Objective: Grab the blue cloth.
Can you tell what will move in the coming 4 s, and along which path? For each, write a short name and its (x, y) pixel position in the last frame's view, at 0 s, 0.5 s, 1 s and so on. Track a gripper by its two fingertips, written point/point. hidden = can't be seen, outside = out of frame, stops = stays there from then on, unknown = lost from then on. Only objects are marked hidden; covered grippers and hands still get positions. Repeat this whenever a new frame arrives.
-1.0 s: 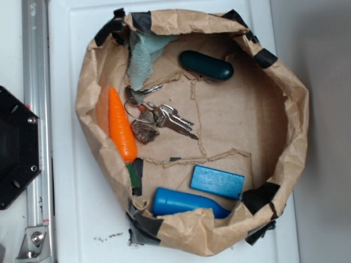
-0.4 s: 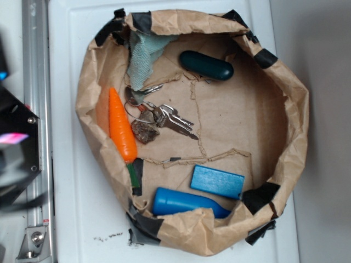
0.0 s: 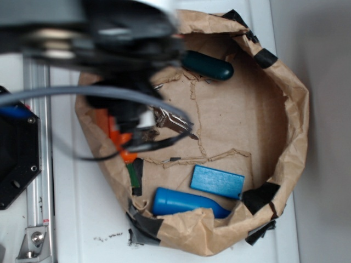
light blue cloth: hidden (147, 56) (147, 56) hidden hidden (147, 56) (147, 56) hidden (192, 79)
robot's right gripper: (129, 47)/(137, 120) (178, 62)/(171, 119) (152, 60)/(130, 108) (138, 31)/(117, 78) (140, 20)/(121, 60) (133, 27)/(126, 46) (133, 27)/(129, 40) (170, 43)/(169, 60) (203, 57)/(203, 77)

